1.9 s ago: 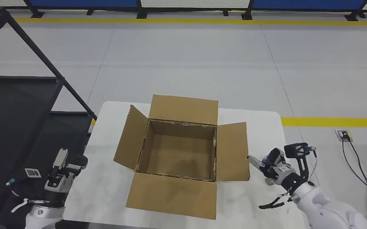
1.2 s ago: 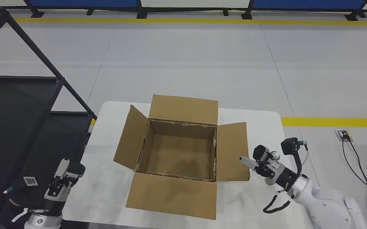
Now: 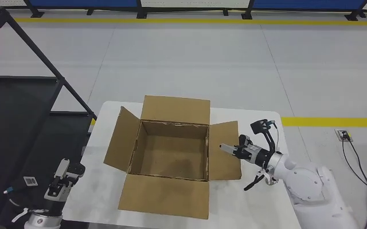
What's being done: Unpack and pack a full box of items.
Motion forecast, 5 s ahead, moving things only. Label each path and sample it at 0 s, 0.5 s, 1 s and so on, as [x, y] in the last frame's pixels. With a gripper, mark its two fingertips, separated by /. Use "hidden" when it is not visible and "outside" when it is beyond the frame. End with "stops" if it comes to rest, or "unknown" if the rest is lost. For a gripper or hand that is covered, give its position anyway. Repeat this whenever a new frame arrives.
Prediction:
small spool with pink and white top: [271, 180] [271, 180] [271, 180] [271, 180] [271, 180] [273, 175] [251, 160] hidden hidden hidden hidden
robot's right gripper: [220, 146]/[240, 139] [259, 156]/[283, 157] [268, 164]/[292, 168] [264, 178]/[298, 175] [259, 182]/[290, 178] [269, 176]/[275, 176] [259, 159]/[266, 156] [175, 165]/[180, 159] [154, 147]/[159, 142] [154, 147]/[159, 143] [162, 145]/[167, 141]

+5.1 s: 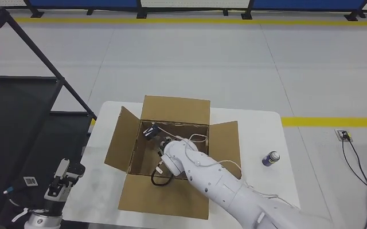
blue spray can: [271, 159] [271, 159] [271, 159] [271, 159] [271, 159] [271, 159] [271, 159] [260, 155] [232, 147] [205, 139] [186, 137]
robot's right gripper: [162, 146]/[167, 143] [164, 154]/[171, 148] [149, 160]/[173, 140] [144, 152]/[171, 132] [188, 138]/[224, 128] [259, 148]/[292, 159] [260, 152]/[291, 163] [269, 153]/[278, 156] [260, 135]/[269, 137] [189, 128]/[198, 124] [177, 145]/[183, 140]

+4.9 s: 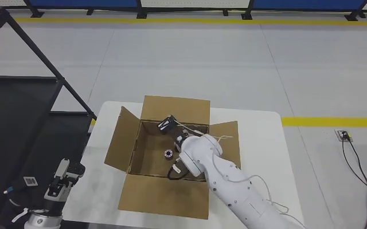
blue spray can: [186, 137] hidden hidden hidden hidden hidden [185, 150] [185, 150] hidden hidden hidden
robot's left gripper: [79, 165]/[65, 160] [79, 165]/[65, 160] [79, 165]/[65, 160] [79, 164]/[65, 160] [79, 165]/[65, 160] [98, 155]/[95, 152] [125, 159]/[132, 160] [139, 157]/[153, 159] [143, 159]/[158, 160] [140, 159]/[152, 158] [143, 158]/[156, 156]
robot's right gripper: [177, 141]/[184, 136] [174, 151]/[180, 146] [171, 155]/[183, 144] [170, 156]/[190, 139] [168, 149]/[199, 132] [170, 142]/[201, 128] [219, 145]/[244, 143] [216, 154]/[233, 147] [184, 146]/[196, 133] [168, 137]/[185, 131] [167, 146]/[185, 137]

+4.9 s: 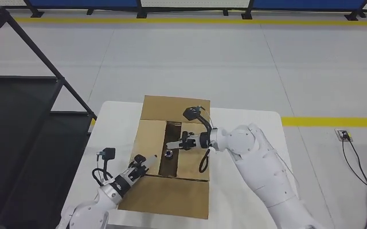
robot's left gripper: [143, 158]/[156, 156] [142, 158]/[155, 154] [143, 157]/[155, 152] [127, 157]/[132, 156] [108, 167]/[106, 165] [111, 181]/[109, 172] [126, 199]/[130, 197] [132, 200]/[135, 201] [133, 179]/[131, 180] [134, 167]/[136, 164] [140, 163]/[148, 158]
robot's right gripper: [167, 146]/[184, 137] [167, 147]/[187, 138] [168, 142]/[187, 134] [170, 141]/[187, 128] [170, 141]/[187, 128] [193, 112]/[208, 110] [203, 103]/[217, 108] [198, 109]/[207, 113] [202, 107]/[206, 106] [196, 111]/[200, 109] [192, 111]/[195, 114]

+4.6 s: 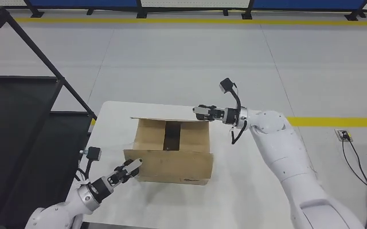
strip of clear tape: [124, 150] [124, 150] [124, 150] [124, 150] [124, 150] [124, 150] [124, 150] [124, 150] [124, 150] [118, 142] [114, 138]
robot's left gripper: [135, 164]/[140, 161] [140, 163]/[148, 158] [145, 160]/[160, 152] [152, 157]/[168, 150] [146, 151]/[157, 141] [119, 142]/[109, 126] [118, 150]/[107, 132] [122, 167]/[112, 146] [123, 152]/[107, 132] [111, 137]/[86, 121] [102, 128]/[71, 113]
robot's right gripper: [194, 110]/[197, 112] [190, 111]/[193, 116] [184, 116]/[190, 130] [186, 124]/[192, 138] [186, 129]/[193, 142] [186, 132]/[193, 144] stops

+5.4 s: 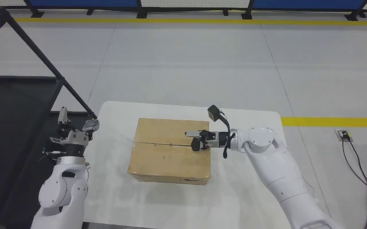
strip of clear tape: [111, 133] [111, 129] [115, 124] [126, 122] [137, 124] [145, 126] [153, 128] [159, 131] [164, 133] [167, 136] [169, 139]
robot's left gripper: [96, 122]/[62, 108] [95, 113]/[60, 99] [106, 107]/[76, 90] [123, 107]/[106, 90] [143, 111]/[137, 96] [157, 114]/[160, 101] [168, 117]/[176, 104] [181, 121]/[194, 110] [188, 123]/[204, 114] [195, 125]/[213, 117] [200, 126]/[219, 117]
robot's right gripper: [186, 132]/[193, 144] [187, 132]/[193, 144] [198, 132]/[201, 144] [211, 135]/[210, 146] [216, 140]/[214, 149] [223, 143]/[219, 152] [228, 145]/[223, 154] [234, 146]/[226, 155] [239, 146]/[230, 155] [246, 148]/[235, 155] [271, 155]/[254, 158]

